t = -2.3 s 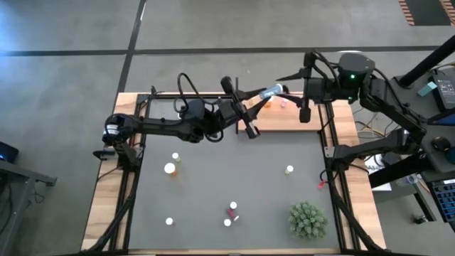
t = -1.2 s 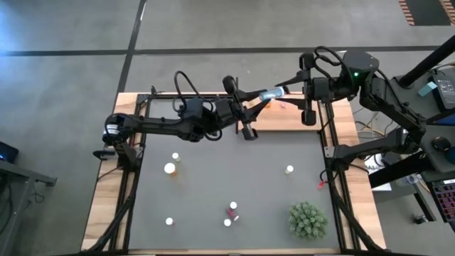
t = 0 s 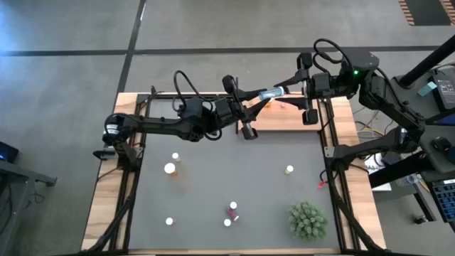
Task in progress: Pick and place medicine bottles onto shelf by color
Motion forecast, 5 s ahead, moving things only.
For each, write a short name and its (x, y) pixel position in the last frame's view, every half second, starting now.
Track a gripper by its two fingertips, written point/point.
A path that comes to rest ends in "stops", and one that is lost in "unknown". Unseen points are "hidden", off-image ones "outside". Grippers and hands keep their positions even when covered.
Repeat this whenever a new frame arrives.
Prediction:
blue medicine bottle: (271, 94) (272, 93) (277, 91) (287, 89) (297, 99) hidden hidden hidden hidden hidden (298, 101)
robot's left gripper: (266, 90)/(269, 96) (266, 91)/(269, 96) (270, 93)/(274, 105) (258, 79)/(266, 88) (257, 79)/(266, 88) (257, 82)/(265, 90) (251, 80)/(260, 88) (249, 75)/(258, 83) stops
robot's right gripper: (275, 98)/(273, 87) (274, 97)/(273, 89) (276, 92)/(276, 85) (289, 94)/(292, 88) (301, 104)/(304, 99) (305, 100)/(309, 97) (302, 101)/(306, 98) (301, 103)/(305, 101) stops

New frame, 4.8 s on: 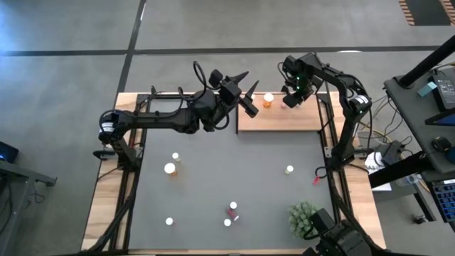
robot's left gripper: (248, 72)/(257, 80) (248, 72)/(257, 80) (248, 72)/(257, 80) (251, 80)/(260, 89) (257, 101)/(264, 108) (265, 134)/(271, 139) (257, 146)/(263, 152) stops
robot's right gripper: (299, 104)/(303, 101) (298, 104)/(303, 100) (301, 101)/(306, 97) (296, 104)/(302, 100) (288, 136)/(291, 130) (297, 168)/(296, 160) (295, 175)/(293, 167) (293, 172)/(292, 164) (290, 173)/(290, 163) stops

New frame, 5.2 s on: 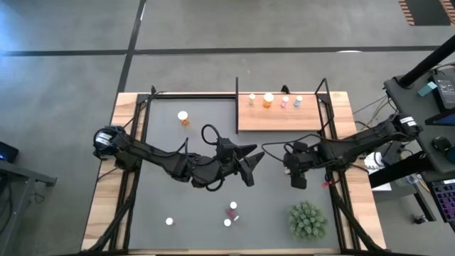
robot's left gripper: (257, 145)/(263, 151) (257, 144)/(263, 150) (257, 143)/(263, 149) (255, 135)/(262, 141) (242, 117)/(249, 124) (215, 107)/(222, 115) (194, 104)/(201, 110) (188, 94)/(195, 99) (190, 81)/(198, 83) (184, 71)/(192, 72) (178, 67)/(187, 69)
robot's right gripper: (288, 174)/(288, 164) (289, 175)/(289, 168) (288, 176)/(288, 171) (278, 166)/(278, 161) (264, 139)/(266, 135) (254, 123)/(257, 120) (254, 113)/(257, 111) (254, 114)/(256, 111) (252, 113)/(253, 110) stops

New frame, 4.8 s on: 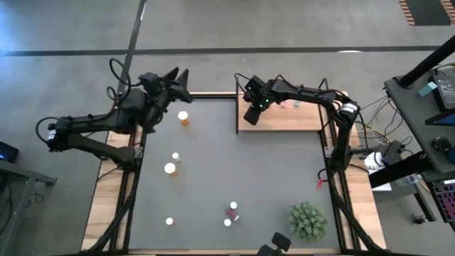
robot's left gripper: (179, 67)/(187, 69) (178, 67)/(187, 69) (179, 67)/(187, 69) (179, 67)/(187, 69) (179, 67)/(187, 69) (179, 67)/(187, 69) (186, 74)/(195, 77) (201, 75)/(210, 78) (242, 86)/(247, 91) (230, 119)/(236, 121) (185, 158)/(193, 159)
robot's right gripper: (250, 112)/(253, 109) (251, 112)/(253, 109) (251, 111)/(253, 108) (252, 112)/(254, 109) (252, 113)/(254, 109) (251, 112)/(254, 106) (257, 103)/(260, 96) (261, 97)/(264, 89) (270, 90)/(274, 82) stops

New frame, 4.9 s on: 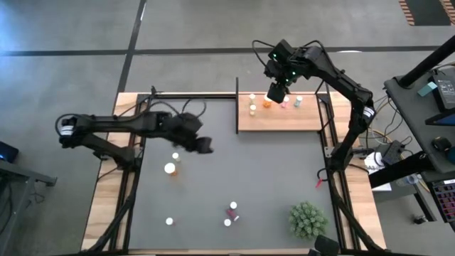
orange medicine bottle: (171, 170) (171, 170) (171, 170) (171, 170) (171, 170) (171, 171) (186, 174) hidden hidden hidden hidden
robot's left gripper: (205, 151)/(211, 152) (165, 162)/(174, 164) (164, 162)/(172, 165) (170, 163)/(178, 166) (164, 165)/(177, 169) (166, 167)/(177, 170) (182, 171)/(191, 173) (211, 155)/(219, 159) (225, 142)/(232, 147) (232, 142)/(240, 147) (231, 144)/(238, 149)
robot's right gripper: (272, 89)/(275, 81) (272, 89)/(276, 81) (272, 89)/(275, 81) (272, 89)/(275, 81) (272, 89)/(275, 81) (272, 89)/(275, 81) (272, 89)/(275, 81) (272, 89)/(275, 81) (269, 86)/(272, 78) (260, 76)/(264, 67) (260, 76)/(264, 67)

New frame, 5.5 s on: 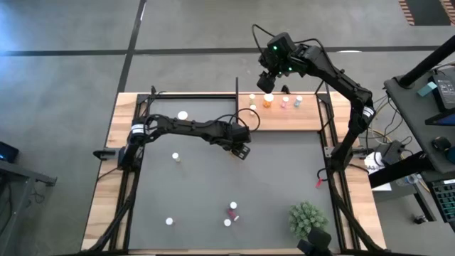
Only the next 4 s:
robot's left gripper: (230, 143)/(238, 148) (231, 142)/(238, 147) (232, 142)/(239, 147) (235, 144)/(241, 149) (233, 142)/(241, 148) (233, 138)/(243, 145) (207, 143)/(217, 151) (214, 143)/(220, 148) (216, 154)/(220, 160)
robot's right gripper: (260, 76)/(265, 68) (265, 82)/(269, 74) (269, 86)/(273, 78) (269, 86)/(273, 78) (270, 87)/(274, 79) (271, 90)/(275, 82) (269, 119)/(270, 111) (242, 117)/(244, 112) (237, 126)/(238, 120)

